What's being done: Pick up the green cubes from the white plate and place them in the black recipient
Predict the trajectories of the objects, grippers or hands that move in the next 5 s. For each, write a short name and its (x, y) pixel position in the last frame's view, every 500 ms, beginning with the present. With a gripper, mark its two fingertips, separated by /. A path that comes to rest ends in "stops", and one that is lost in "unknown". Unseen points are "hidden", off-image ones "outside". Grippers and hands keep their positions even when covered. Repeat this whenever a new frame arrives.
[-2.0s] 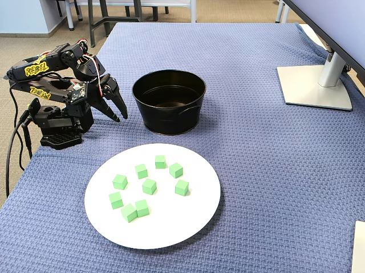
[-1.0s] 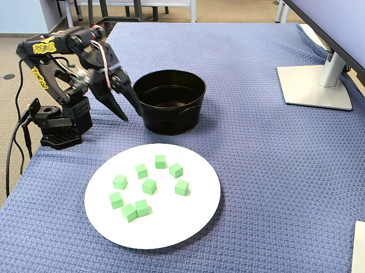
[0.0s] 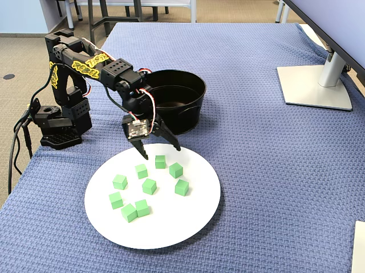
green cube: (160, 162) (160, 162) (160, 162) (157, 148) (150, 113) (156, 73) (167, 86) hidden hidden hidden hidden
gripper: (151, 161)/(174, 157) (155, 157)/(177, 153) (154, 164)/(174, 161) (155, 165)/(157, 165) (149, 144)/(151, 144) (153, 76)/(155, 74) (166, 85)/(183, 74) (163, 90)/(186, 77) (143, 140)/(171, 135) (126, 160)/(151, 150) (126, 173)/(151, 164)

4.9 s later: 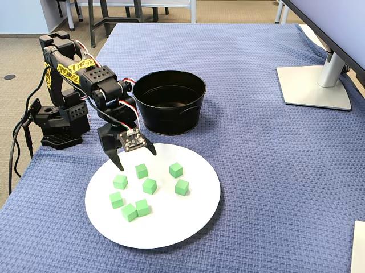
green cube: (141, 171) (141, 171) (141, 171) (141, 171) (140, 172) (133, 148) (135, 99) hidden hidden hidden hidden
gripper: (125, 172)/(150, 162) (130, 179)/(154, 170) (134, 181)/(154, 174) (136, 180)/(151, 175) (137, 180)/(139, 179) (133, 165)/(135, 164) (132, 102)/(134, 101) (155, 93)/(157, 92) (157, 92)/(173, 80) (135, 134)/(149, 126) (121, 172)/(133, 172)

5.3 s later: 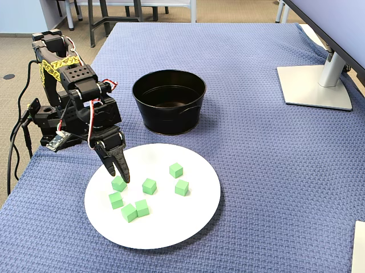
green cube: (119, 184) (119, 184) (119, 184) (119, 184) (118, 183) (116, 183) (115, 163) (131, 141) (148, 119) (164, 102) (166, 104)
gripper: (115, 179)/(124, 183) (118, 176)/(126, 180) (115, 171)/(127, 175) (115, 180)/(126, 183) (114, 183)/(122, 186) (114, 184)/(116, 184) (114, 169)/(115, 169) (137, 99)/(138, 98) (169, 86)/(171, 85) (165, 83)/(177, 74) (143, 143)/(154, 140)

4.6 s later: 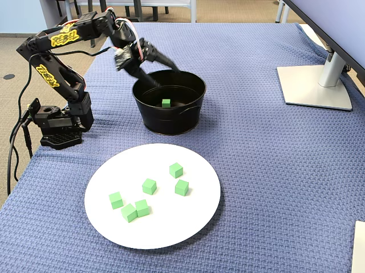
green cube: (149, 187) (149, 187) (149, 187) (149, 187) (148, 187) (147, 187) (146, 185) (134, 153) (152, 104) (168, 98) (171, 109)
gripper: (165, 88)/(176, 79) (142, 150)/(154, 149) (136, 171)/(148, 172) (134, 181)/(148, 185) (140, 187)/(153, 191) (141, 188)/(145, 190) (141, 189)/(143, 189) (128, 162)/(130, 163) (145, 100)/(147, 99) (167, 83)/(170, 81) (157, 87)/(170, 80)

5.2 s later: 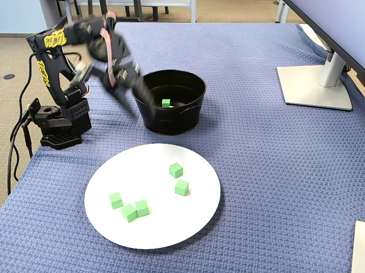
green cube: (116, 200) (116, 200) (116, 200) (116, 200) (116, 200) (116, 200) (115, 201) (109, 202) (110, 170) (138, 102) (154, 76)
gripper: (140, 120)/(150, 117) (127, 178)/(143, 172) (114, 177)/(128, 171) (105, 193)/(120, 187) (106, 204)/(120, 198) (105, 209)/(119, 203) (106, 212)/(116, 207) (106, 211)/(109, 210) (106, 186)/(108, 185) (139, 102)/(141, 101) (155, 84)/(159, 80)

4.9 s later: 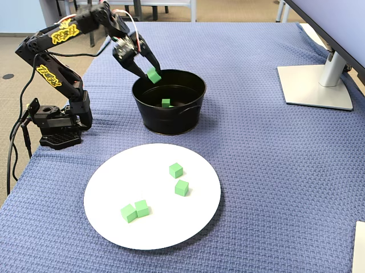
green cube: (129, 213) (129, 213) (129, 213) (129, 213) (129, 213) (129, 213) (129, 213) (129, 213) (129, 213) (126, 214) (121, 217)
gripper: (155, 80)/(156, 79) (155, 87)/(176, 70) (127, 155)/(139, 151) (110, 202)/(119, 203) (98, 212)/(102, 216) (113, 210)/(133, 204) (113, 215)/(134, 206) (111, 219)/(132, 209) (112, 222)/(130, 214) (115, 226)/(129, 219) (115, 226)/(118, 224)

